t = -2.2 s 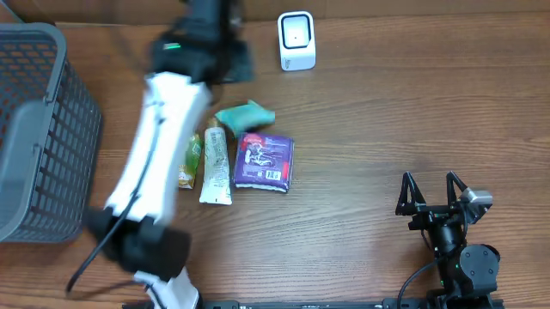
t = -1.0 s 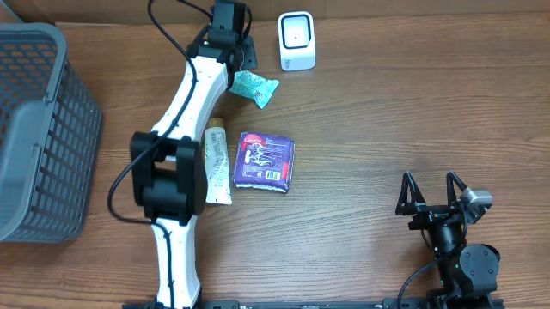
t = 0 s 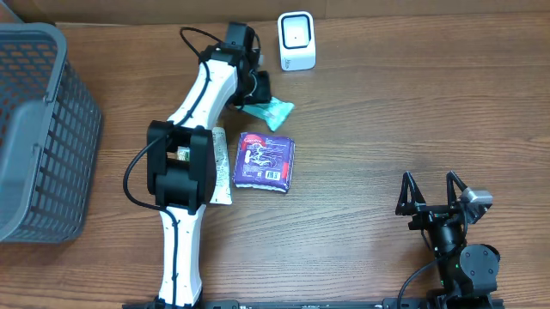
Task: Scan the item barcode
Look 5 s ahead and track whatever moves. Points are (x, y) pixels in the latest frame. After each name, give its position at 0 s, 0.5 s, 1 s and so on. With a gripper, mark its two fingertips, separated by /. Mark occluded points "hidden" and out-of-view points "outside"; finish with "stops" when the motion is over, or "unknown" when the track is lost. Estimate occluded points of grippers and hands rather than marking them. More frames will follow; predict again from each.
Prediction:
teal wipes packet: (268, 111) (300, 131) (330, 151) (336, 155) (336, 155) (336, 155) (336, 155) (336, 155) (336, 155) (336, 155) (331, 157)
robot's left gripper: (257, 100)/(271, 99) (318, 121)/(332, 122) (328, 143)/(339, 145) (323, 123)/(340, 128) (226, 71)/(276, 80) (136, 81)/(190, 72) (106, 96)/(158, 78) stops
robot's right gripper: (409, 174)/(449, 174) (409, 174)/(449, 174) (409, 174)/(449, 174) (409, 174)/(449, 174) (399, 177)/(438, 171) (392, 133)/(438, 122) (360, 130)/(394, 118) (350, 149)/(373, 138) (344, 156)/(362, 145) (337, 153)/(353, 146) (333, 166)/(341, 166)

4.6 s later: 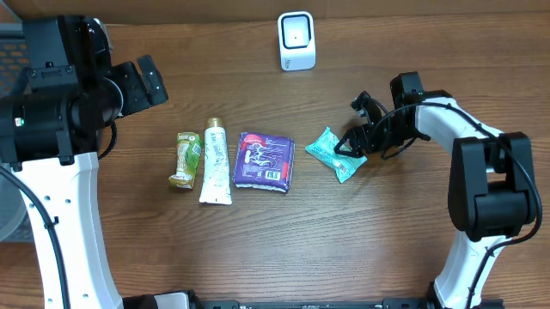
teal wipes packet: (336, 155) (329, 158) (321, 158) (310, 155) (327, 156) (343, 157) (359, 158) (360, 157) (359, 156) (357, 159) (368, 160)
robot's right gripper: (335, 154)/(350, 148) (334, 168)/(340, 169) (320, 158)/(329, 161) (319, 159)/(319, 159) (336, 162)/(336, 162) (362, 146)/(362, 146) (356, 147)/(378, 151) (360, 152)/(383, 160) (354, 141)/(367, 145) (352, 146)/(353, 146) (381, 134)/(381, 134)

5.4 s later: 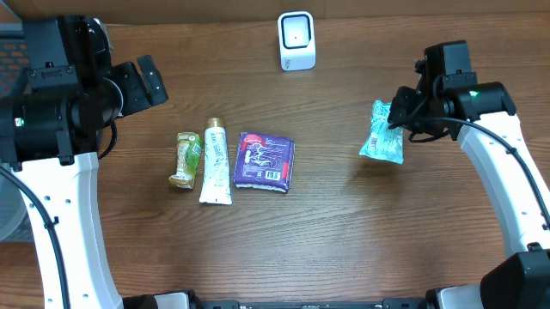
teal wipes packet: (384, 132) (385, 130) (386, 129) (388, 127) (388, 127) (388, 126) (389, 110) (394, 70) (399, 30) hidden (330, 15)
robot's right gripper: (396, 117)/(397, 117) (404, 111)/(405, 111) (405, 111)/(405, 111) (405, 112)/(405, 112) (405, 112)/(405, 112) (405, 111)/(406, 111) (405, 111)/(406, 112) (416, 102)/(416, 102) (410, 40)/(410, 40) outside (327, 6)/(327, 6)

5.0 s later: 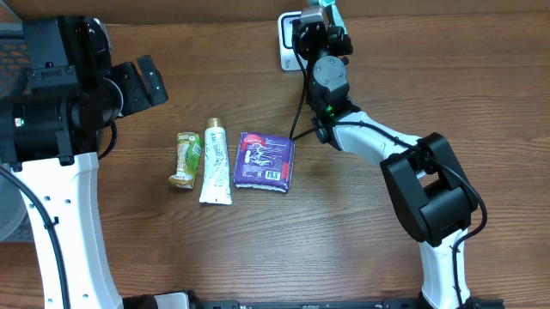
teal wipes packet: (330, 15) (325, 13) (319, 11) (314, 9) (300, 11) (316, 36) (357, 80) (390, 118) (409, 141) (416, 147) (429, 141)
robot's right gripper: (328, 5)/(328, 5) outside outside outside outside (302, 24)/(302, 24) (376, 72)/(376, 72) (397, 112)/(397, 112) (421, 135)/(421, 135) (426, 139)/(426, 139) (445, 133)/(445, 133)

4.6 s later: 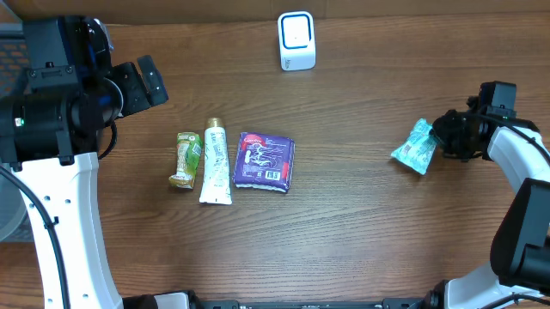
teal wipes packet: (417, 147) (434, 139) (438, 141) (441, 143) stops
robot's right gripper: (430, 137)/(430, 137) (450, 136)/(450, 136) (451, 130)/(463, 150) (424, 106)/(444, 126) (360, 123)/(384, 135) (352, 125)/(376, 135) (351, 124)/(374, 134) (347, 131)/(367, 141) stops

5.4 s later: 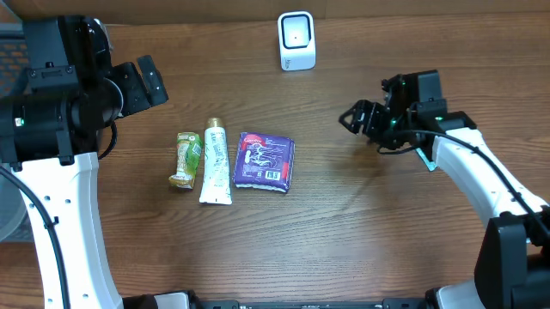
purple Carefree pack: (264, 161) (264, 161) (260, 163) (263, 161) (283, 151) (310, 137) (338, 127) (355, 130) (363, 134) (362, 130) (361, 126)
robot's right gripper: (340, 121)/(363, 131) (288, 137)/(310, 141) (269, 144)/(288, 149) (272, 146)/(273, 146) (305, 124)/(306, 124) (336, 120)/(337, 120) (369, 117)/(370, 117) (386, 123)/(386, 123) (393, 127)/(393, 128) (392, 127)/(393, 127) (391, 118)/(392, 118)

